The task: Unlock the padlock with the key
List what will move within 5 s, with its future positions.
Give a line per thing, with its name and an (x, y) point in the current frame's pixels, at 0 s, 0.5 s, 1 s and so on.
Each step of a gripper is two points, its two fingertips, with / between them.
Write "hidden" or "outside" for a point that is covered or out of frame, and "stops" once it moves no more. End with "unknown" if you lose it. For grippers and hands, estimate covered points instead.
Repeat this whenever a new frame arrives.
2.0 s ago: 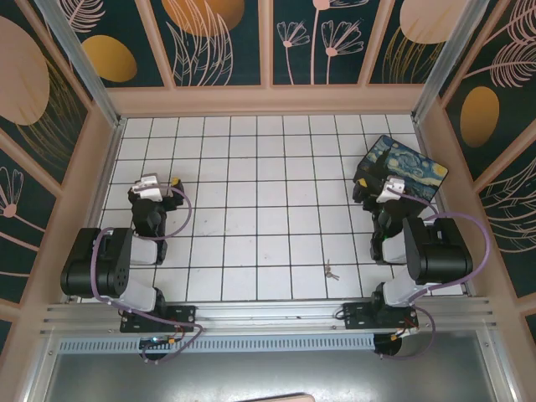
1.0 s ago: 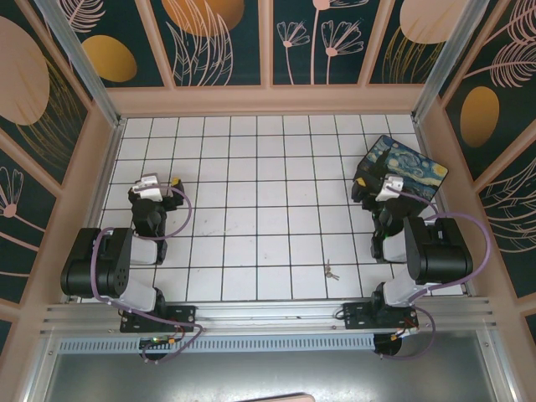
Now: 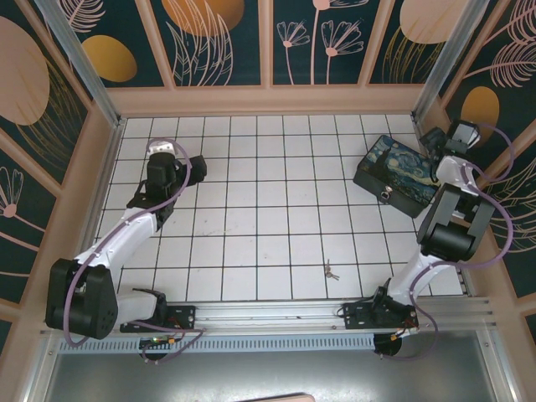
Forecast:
Starry Night box with lock: (400, 175) (400, 175) (400, 175) (381, 175) (334, 180) (295, 187) stops
robot's left gripper: (168, 166)/(197, 159) (173, 168)/(202, 162) (178, 166)/(206, 162) (178, 166)/(206, 161) (224, 174)/(249, 174) (237, 181)/(260, 179) (232, 188)/(257, 188) (224, 228)/(249, 226) (237, 231)/(262, 229) stops
robot's right gripper: (431, 138)/(446, 157) (429, 147)/(446, 166) (436, 153)/(453, 172) (418, 152)/(435, 169) (346, 148)/(365, 160) (304, 154)/(324, 163) (332, 149)/(351, 159) (324, 227)/(335, 233) (326, 251)/(335, 258) (326, 262)/(335, 268) (325, 265)/(331, 269)

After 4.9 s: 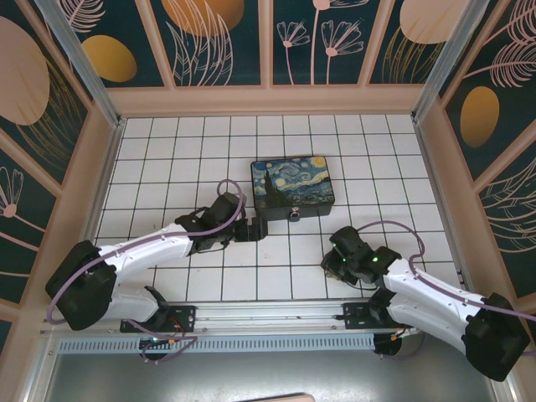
small metal keys on ring: (330, 271) (330, 271) (330, 271) (329, 271) (328, 271) (327, 271) (323, 269) (314, 258) (300, 245) (288, 233) (280, 225)
robot's left gripper: (238, 229)/(263, 227) (242, 225)/(268, 225) (244, 223)/(269, 223) (244, 222)/(270, 223) (245, 223)/(270, 224) (253, 224)/(277, 225) (267, 225)/(287, 227) (277, 233)/(291, 232) (279, 239)/(284, 241) (275, 228)/(278, 231) (277, 228)/(278, 231)
robot's right gripper: (325, 264)/(332, 269) (325, 265)/(331, 269) (327, 267)/(332, 270) (327, 268)/(331, 270) (326, 267)/(331, 270) (326, 266)/(328, 267) (323, 262)/(323, 262) (315, 250)/(315, 250) (298, 236)/(299, 236) (287, 224)/(287, 224) (281, 216)/(281, 216)

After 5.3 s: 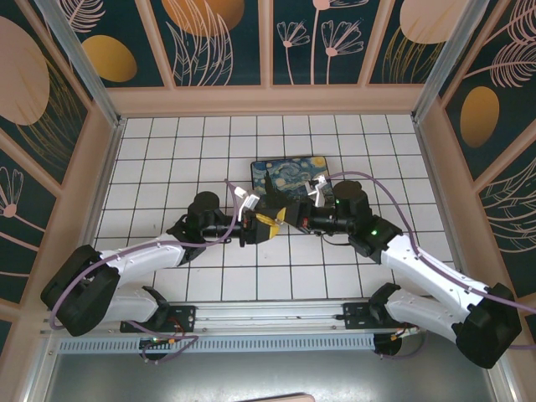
small metal keys on ring: (278, 223) (279, 223) (280, 221) (279, 211) (278, 200) (279, 190) (277, 188) (275, 189) stops
robot's left gripper: (277, 225)/(278, 229) (278, 227)/(278, 228) (278, 231)/(278, 231) (281, 234)/(281, 234) (277, 223)/(277, 223) (274, 194)/(274, 194) (269, 191)/(269, 191) stops
robot's right gripper: (279, 216)/(279, 216) (280, 215)/(280, 215) (287, 213)/(288, 213) (295, 212)/(301, 216) (298, 208)/(303, 212) (299, 194)/(303, 200) (297, 181)/(300, 187) (284, 183)/(288, 188) (276, 188)/(280, 192) (276, 189)/(280, 193) (275, 185)/(277, 188)

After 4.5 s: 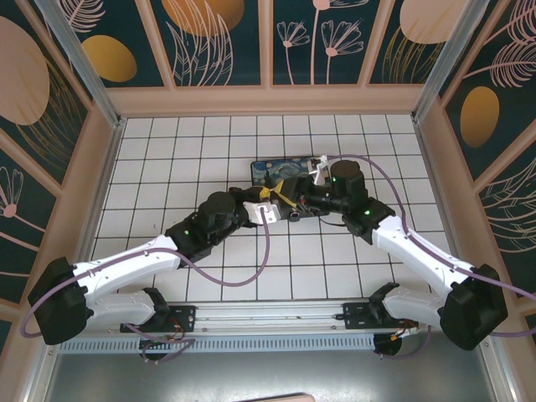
robot's left gripper: (267, 190)/(267, 190) (268, 190)/(268, 190) (263, 187)/(269, 199) (258, 192)/(270, 200) (277, 192)/(280, 190) (277, 193)/(278, 191) (276, 193)/(277, 192) (276, 192)/(276, 192) (273, 190)/(274, 189) stops
robot's right gripper: (276, 189)/(280, 193) (275, 185)/(277, 188) (279, 191)/(279, 191) (287, 192)/(288, 192) (285, 192)/(286, 192) stops

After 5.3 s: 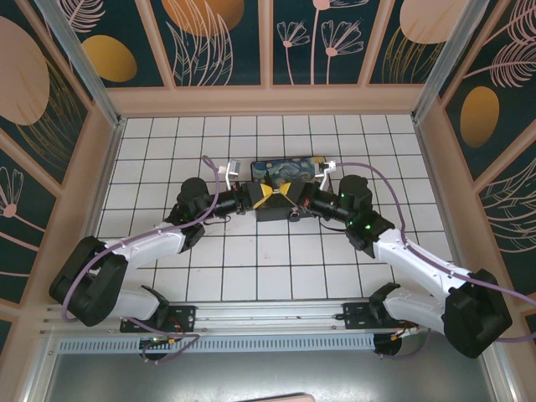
small metal keys on ring: (276, 193) (275, 192) (275, 193) (275, 198) (275, 204) (274, 208) (267, 207) (270, 206) (275, 206) (279, 208) (281, 209)
robot's left gripper: (271, 191)/(271, 190) (271, 191)/(271, 190) (271, 192)/(271, 192) (273, 193)/(273, 193) (275, 193)/(275, 193) (270, 202)/(270, 202) (267, 195)/(267, 195) (268, 193)/(268, 193) (273, 195)/(273, 195) stops
robot's right gripper: (282, 189)/(282, 189) (280, 190)/(280, 190) (280, 189)/(280, 189) (285, 190)/(289, 194) (297, 190)/(303, 194) (281, 193)/(286, 195) (272, 204)/(273, 205) (276, 196)/(280, 197) (277, 202)/(280, 201) (280, 205)/(283, 204) (284, 206)/(286, 205)

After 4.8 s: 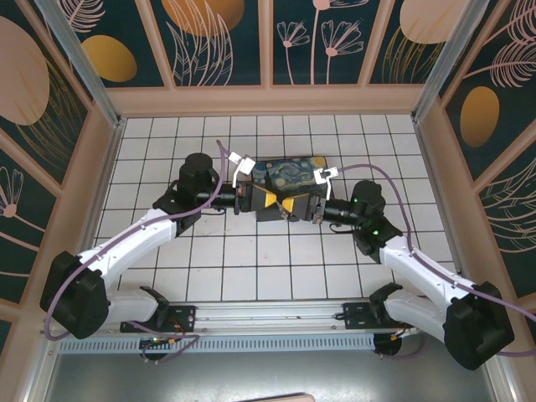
small metal keys on ring: (281, 209) (281, 208) (280, 207) (278, 207) (278, 208) (277, 209) (276, 210) (276, 202) stops
robot's left gripper: (275, 197)/(275, 197) (275, 195)/(275, 195) (275, 194)/(275, 194) (274, 194)/(274, 194) (274, 196)/(276, 198) (274, 200)/(275, 201) (274, 199)/(274, 199) (274, 189)/(274, 189) (273, 189)/(273, 189) (271, 185)/(271, 185) (270, 184)/(270, 184)
robot's right gripper: (284, 203)/(286, 202) (284, 207)/(285, 206) (283, 205)/(283, 204) (281, 207)/(281, 207) (280, 209)/(280, 209) (278, 210)/(278, 210) (278, 208)/(278, 208) (281, 194)/(283, 194) (275, 194)/(276, 194) stops

